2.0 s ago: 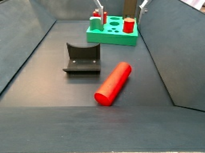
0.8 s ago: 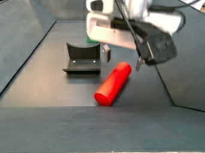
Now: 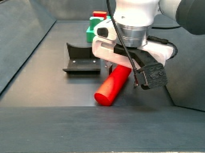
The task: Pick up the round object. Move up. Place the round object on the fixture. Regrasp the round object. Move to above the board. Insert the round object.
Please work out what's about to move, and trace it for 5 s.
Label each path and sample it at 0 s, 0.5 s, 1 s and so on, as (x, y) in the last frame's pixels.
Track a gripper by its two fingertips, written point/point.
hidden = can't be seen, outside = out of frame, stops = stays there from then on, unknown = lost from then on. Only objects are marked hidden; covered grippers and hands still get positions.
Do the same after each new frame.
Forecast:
long red cylinder: (113, 83) (116, 83) (117, 82) (116, 78) (117, 69) (117, 54) (119, 34) (114, 19) (106, 13) (94, 12) (85, 15)
gripper: (111, 75)/(134, 84) (117, 78)/(127, 81) (117, 76)/(127, 79) (115, 75)/(125, 78) (116, 64)/(127, 68) (117, 51)/(129, 55) (120, 33)/(133, 37) (111, 17)/(125, 19) (101, 12)/(114, 12) (90, 10)/(103, 10) (82, 12)/(94, 12)

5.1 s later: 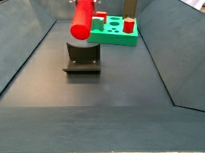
long red cylinder: (83, 16) (82, 19) (84, 20) (84, 30) (84, 43) (83, 45) stops
gripper: (80, 12)/(91, 13) (78, 10)/(90, 11) (79, 9)/(90, 9) (80, 19)/(90, 19) (80, 36)/(90, 36) (72, 28)/(95, 27) (69, 8)/(94, 8) outside outside outside outside

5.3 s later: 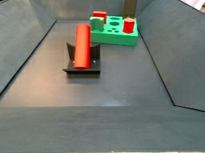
long red cylinder: (82, 46) (82, 46) (82, 46) (82, 46) (82, 46) (83, 46) (84, 42) (86, 26) (88, 8) hidden hidden
gripper: outside outside outside outside (71, 20)/(96, 18) (72, 35)/(95, 33) (79, 34)/(90, 33) (81, 17)/(92, 16) outside outside outside

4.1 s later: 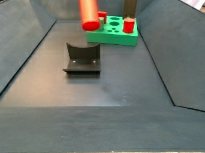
long red cylinder: (88, 5) hidden hidden hidden hidden hidden (114, 2) (115, 6) (116, 8) (116, 8) (115, 10)

